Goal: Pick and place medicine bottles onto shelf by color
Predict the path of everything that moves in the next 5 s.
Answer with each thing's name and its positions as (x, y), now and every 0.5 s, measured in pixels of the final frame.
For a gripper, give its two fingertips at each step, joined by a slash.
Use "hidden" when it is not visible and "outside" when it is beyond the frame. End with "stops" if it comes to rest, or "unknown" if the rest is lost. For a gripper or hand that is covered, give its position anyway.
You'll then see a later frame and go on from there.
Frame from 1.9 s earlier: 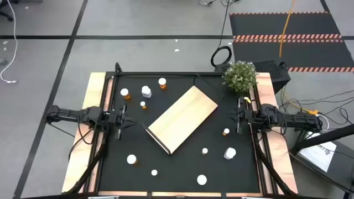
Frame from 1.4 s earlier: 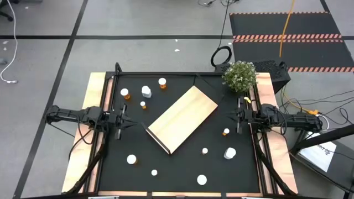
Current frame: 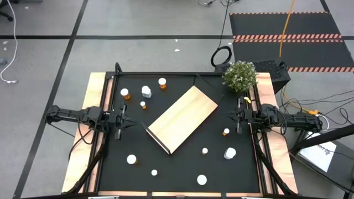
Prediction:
left gripper: (137, 123)/(137, 123) (137, 123)/(137, 123) (137, 123)/(137, 123) (137, 123)/(137, 123) (137, 122)/(137, 123) (137, 122)/(137, 123) (137, 122)/(137, 122) (137, 121)/(137, 121) (136, 118)/(136, 119) (134, 116)/(134, 117) (132, 114)/(132, 114)
right gripper: (223, 114)/(223, 115) (223, 114)/(223, 115) (223, 114)/(223, 115) (223, 114)/(223, 115) (223, 114)/(223, 115) (223, 114)/(223, 115) (223, 114)/(223, 115) (224, 113)/(224, 114) (224, 109)/(224, 109) (219, 103)/(219, 104) (214, 97)/(214, 98)

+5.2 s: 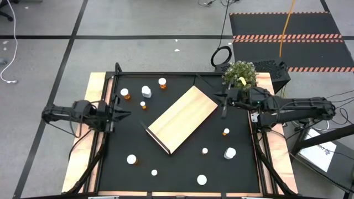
left gripper: (132, 113)/(132, 113) (125, 99)/(125, 101) (133, 96)/(133, 98) (146, 105)/(146, 107) (160, 108)/(160, 111) (164, 109)/(164, 112) (163, 109)/(163, 112) (160, 104)/(160, 106) (156, 95)/(157, 97) (152, 94)/(154, 97) (148, 94)/(151, 96)
right gripper: (212, 95)/(212, 96) (211, 96)/(211, 97) (207, 99)/(207, 100) (206, 104)/(206, 106) (206, 104)/(206, 106) (211, 99)/(211, 101) (211, 101)/(211, 102) (207, 107)/(207, 108) stops

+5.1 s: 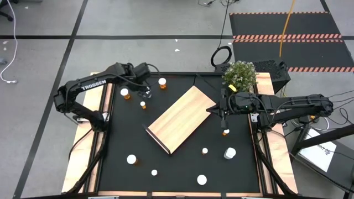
amber bottle with white cap: (126, 94) (126, 94) (126, 94) (126, 94) (126, 94) (126, 94) (126, 94) (126, 94) (130, 90) (149, 85) (177, 88)
left gripper: (147, 93)/(150, 96) (136, 93)/(142, 96) (131, 92)/(138, 96) (127, 91)/(134, 97) (125, 91)/(133, 97) (123, 91)/(132, 97) (122, 92)/(131, 97) (122, 92)/(130, 97) (127, 88)/(134, 93) (146, 82)/(152, 88) (176, 84)/(178, 91)

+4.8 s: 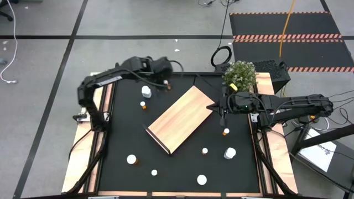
amber bottle with white cap: (167, 85) (192, 91) (195, 90) (195, 91) (193, 92) stops
left gripper: (165, 81)/(168, 89) (191, 87)/(194, 95) (194, 86)/(197, 93) (194, 87)/(197, 94) (192, 88)/(195, 97) (192, 87)/(195, 98) (189, 85)/(193, 98) (179, 81)/(183, 94) (169, 79)/(173, 92) (164, 86)/(166, 99) (163, 92)/(164, 104)
right gripper: (206, 107)/(206, 108) (208, 108)/(208, 109) (213, 108)/(213, 109) (217, 106)/(217, 107) (217, 106)/(217, 107) (217, 106)/(217, 107) (217, 106)/(217, 107) (217, 107)/(217, 109) (216, 111)/(216, 113) (213, 116)/(213, 118) (210, 135)/(211, 139)

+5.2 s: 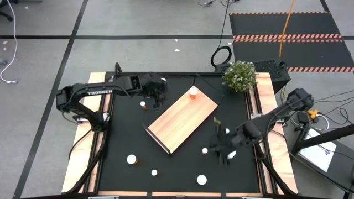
amber bottle with white cap: (202, 180) (202, 180) (202, 180) hidden hidden hidden (201, 179) (199, 171) (198, 148) (201, 124) (202, 107)
right gripper: (209, 146)/(210, 151) (201, 171)/(205, 180) (197, 175)/(203, 186) (198, 174)/(203, 186) (198, 174)/(204, 186) (199, 175)/(204, 185) (199, 175)/(203, 183) (197, 166)/(201, 175) (197, 144)/(200, 153) (200, 119)/(201, 128) (203, 103)/(201, 111)

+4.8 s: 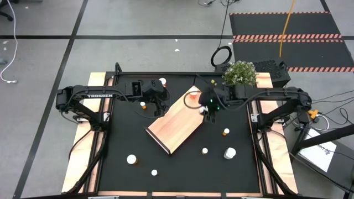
amber bottle with white cap: (202, 111) (202, 101) (201, 103) (201, 103) (201, 103) (201, 103) (202, 105) (203, 113) (204, 109) (204, 106) (204, 106)
right gripper: (202, 106)/(202, 115) (203, 97)/(201, 106) (202, 99)/(200, 107) (202, 99)/(200, 107) (202, 99)/(200, 107) (202, 99)/(200, 107) (203, 101)/(201, 109) (203, 109)/(203, 117) (203, 104)/(205, 113) (202, 102)/(206, 109) (202, 102)/(206, 109)

